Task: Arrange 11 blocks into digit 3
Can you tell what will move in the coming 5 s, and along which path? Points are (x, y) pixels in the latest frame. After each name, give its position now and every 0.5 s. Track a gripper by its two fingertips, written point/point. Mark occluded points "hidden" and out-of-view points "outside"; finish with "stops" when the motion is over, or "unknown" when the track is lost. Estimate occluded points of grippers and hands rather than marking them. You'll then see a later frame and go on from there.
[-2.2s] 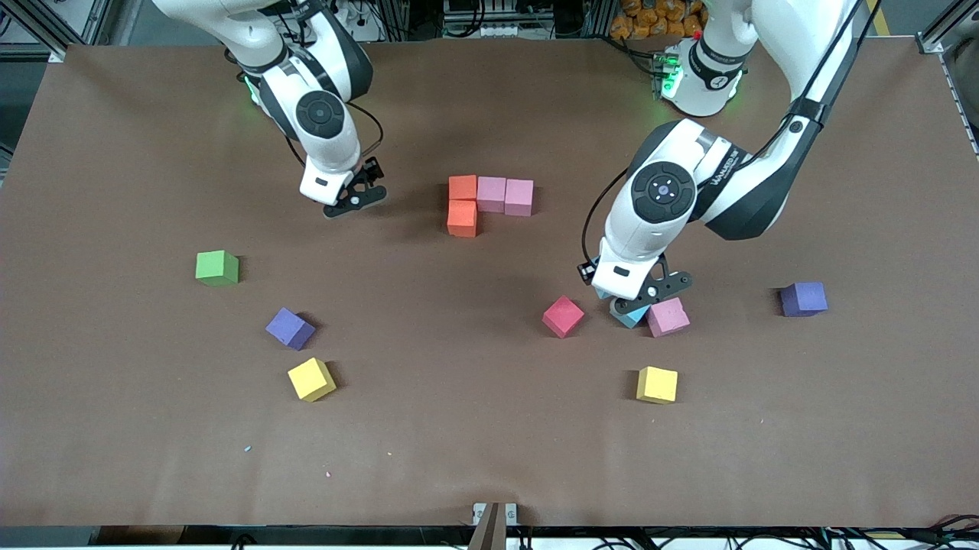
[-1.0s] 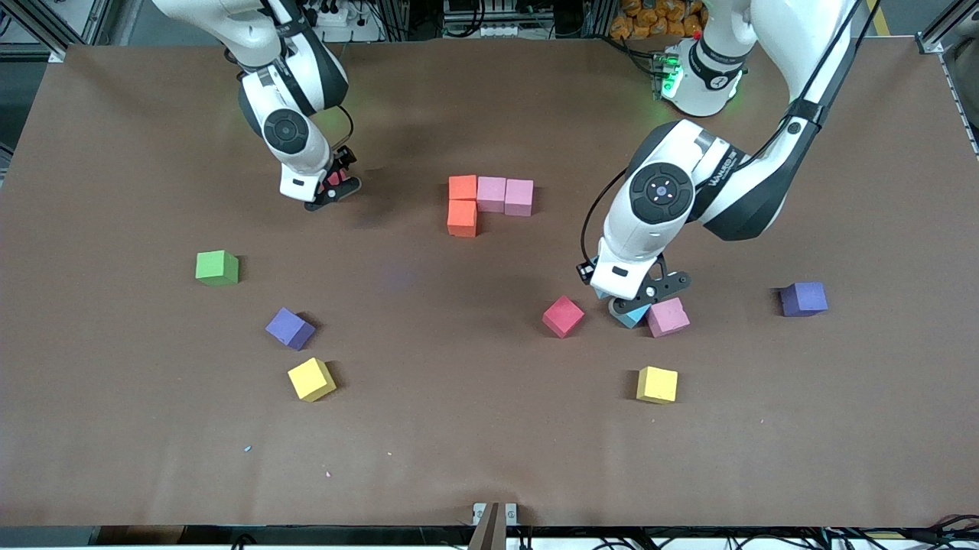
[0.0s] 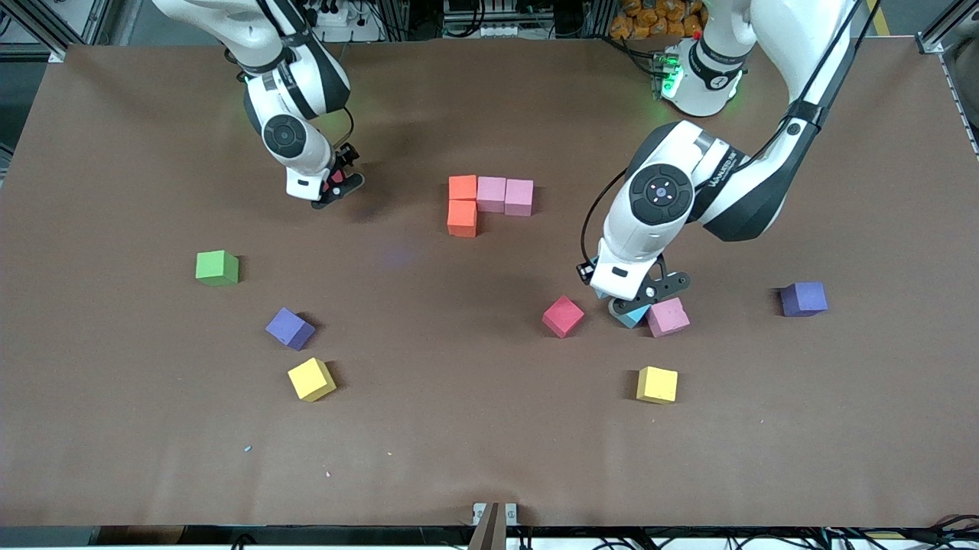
red block: (335, 177) (338, 177) (345, 190) (358, 210) (383, 232) (413, 253) (439, 264) (449, 263) (458, 258) stops
robot's right gripper: (319, 181)/(347, 163) (325, 179)/(344, 167) (334, 195)/(352, 184) (345, 212)/(366, 202) (367, 228)/(389, 222) (400, 246)/(423, 242) (428, 254)/(451, 254) (435, 252)/(458, 254) (446, 250)/(469, 251) (451, 246)/(474, 246) (453, 244)/(475, 244)

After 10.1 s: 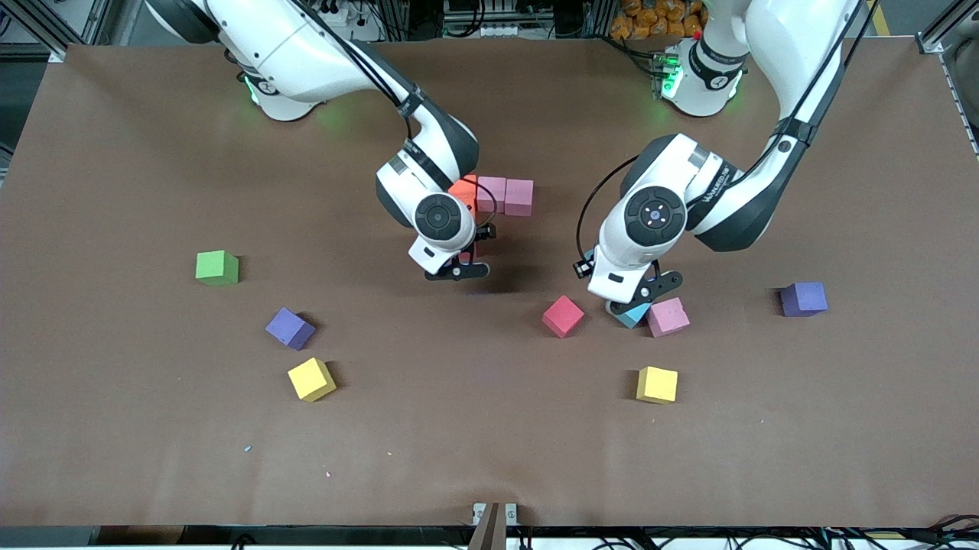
teal block: (603, 269) (588, 259) (550, 255) (523, 252) (511, 248) (505, 246) (501, 246) (498, 245) stops
purple block: (291, 328) (291, 328) (291, 328) (291, 328) hidden hidden (294, 325) (296, 323) (298, 320) (305, 315) (314, 310)
robot's left gripper: (592, 270)/(615, 259) (580, 263)/(601, 248) (543, 264)/(557, 243) (519, 264)/(524, 241) (511, 258)/(511, 235) (505, 256)/(503, 234) (501, 255)/(499, 234) (497, 254)/(495, 233) stops
robot's right gripper: (443, 237)/(481, 234) (429, 224)/(471, 220) (375, 250)/(419, 245) (311, 292)/(353, 271) (279, 326)/(315, 294) (275, 341)/(307, 309) (276, 340)/(306, 309) (281, 335)/(308, 303) (289, 329)/(305, 310) (292, 323)/(309, 307) (303, 313)/(321, 299)

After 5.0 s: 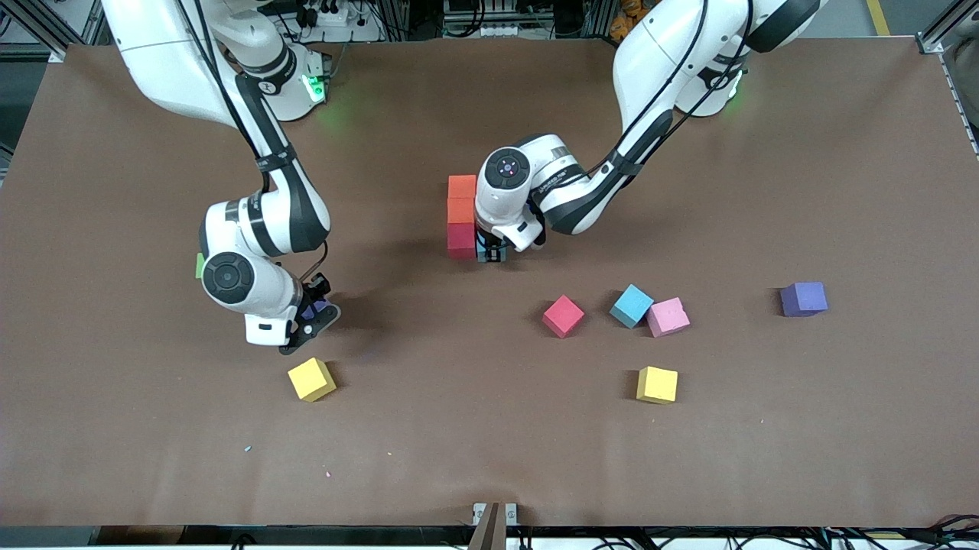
purple block: (314, 310) (315, 310) (315, 310) (317, 310) (317, 310) (323, 308) (340, 303) (360, 296) (389, 285) (412, 275) (433, 272)
robot's left gripper: (490, 257)/(489, 236) (489, 257)/(488, 236) (488, 256)/(487, 235) (487, 257)/(486, 237) (487, 261)/(486, 233) (486, 264)/(485, 228) (485, 259)/(487, 223) (486, 256)/(488, 220) (490, 250)/(495, 213) (512, 268)/(524, 230) (555, 302)/(575, 264)
robot's right gripper: (303, 314)/(321, 299) (304, 312)/(322, 298) (304, 311)/(322, 297) (304, 310)/(322, 295) (304, 310)/(322, 295) (309, 305)/(328, 292) (324, 297)/(345, 287) (345, 287)/(367, 280) (374, 276)/(398, 273) (402, 264)/(425, 264) (422, 257)/(444, 260)

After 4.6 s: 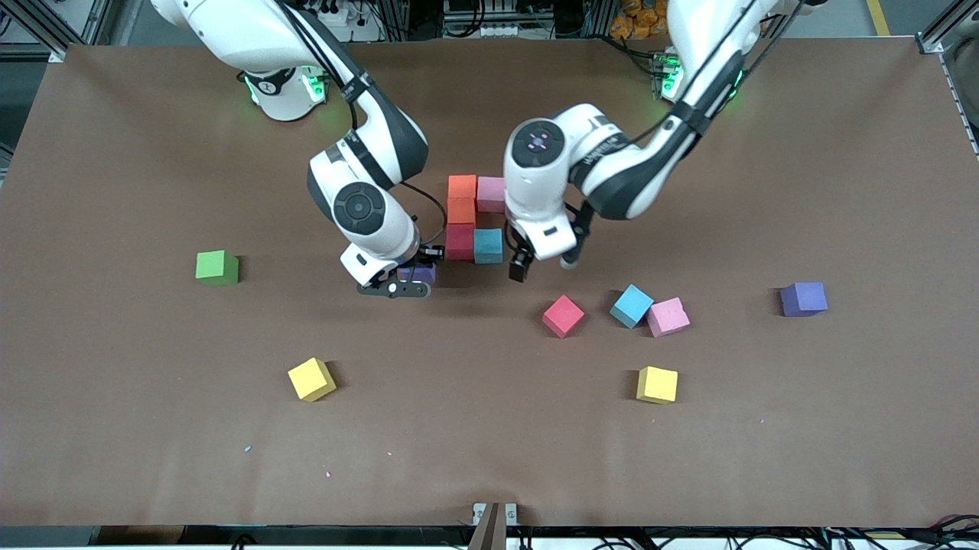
purple block: (418, 273) (438, 272) (453, 271) stops
robot's left gripper: (523, 277)/(537, 239) (563, 310)/(585, 272) (570, 334)/(594, 297) (560, 332)/(585, 299) (557, 335)/(583, 303) (555, 334)/(582, 304) (553, 332)/(580, 302) (553, 331)/(580, 301) (553, 332)/(579, 302) (553, 331)/(576, 305) (555, 329)/(573, 309)
robot's right gripper: (407, 261)/(430, 262) (427, 258)/(450, 261) (445, 257)/(467, 260) (446, 259)/(468, 262) stops

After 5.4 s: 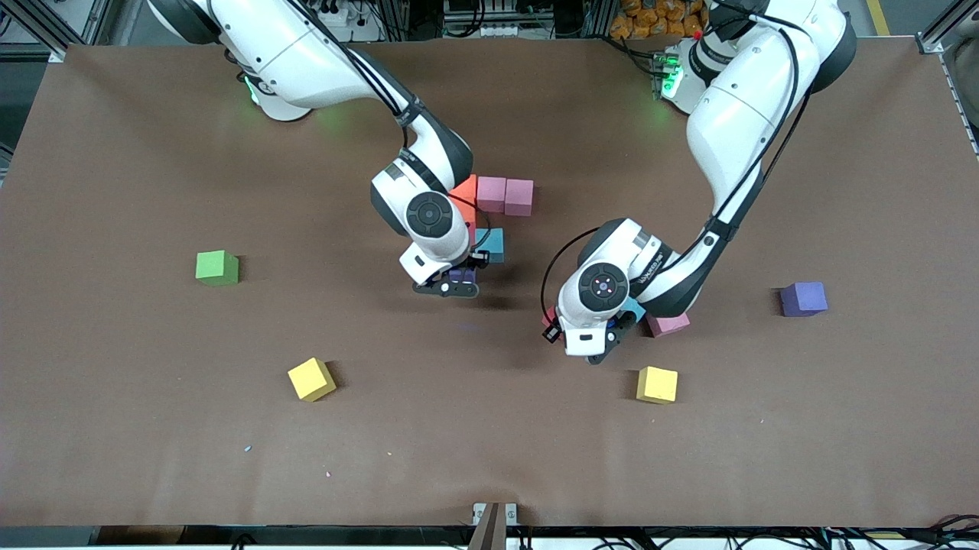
red block: (561, 319) (560, 319) (558, 318) (555, 316) (543, 303) (541, 281) (537, 268) (530, 256) (524, 247) stops
robot's left gripper: (556, 329)/(571, 311) (555, 330)/(570, 312) (556, 330)/(570, 311) (552, 329)/(565, 308) (542, 318)/(549, 294) (543, 291)/(546, 268) (538, 279)/(538, 257) (528, 264)/(526, 242) (526, 258)/(525, 236) stops
robot's right gripper: (450, 264)/(472, 265) (454, 262)/(476, 263) (453, 262)/(476, 263) (445, 262)/(484, 263) (438, 266)/(479, 265) (390, 284)/(434, 277) (339, 322)/(382, 305) (315, 350)/(357, 333) (288, 372)/(331, 353) (274, 397)/(318, 380) (286, 401)/(327, 383)

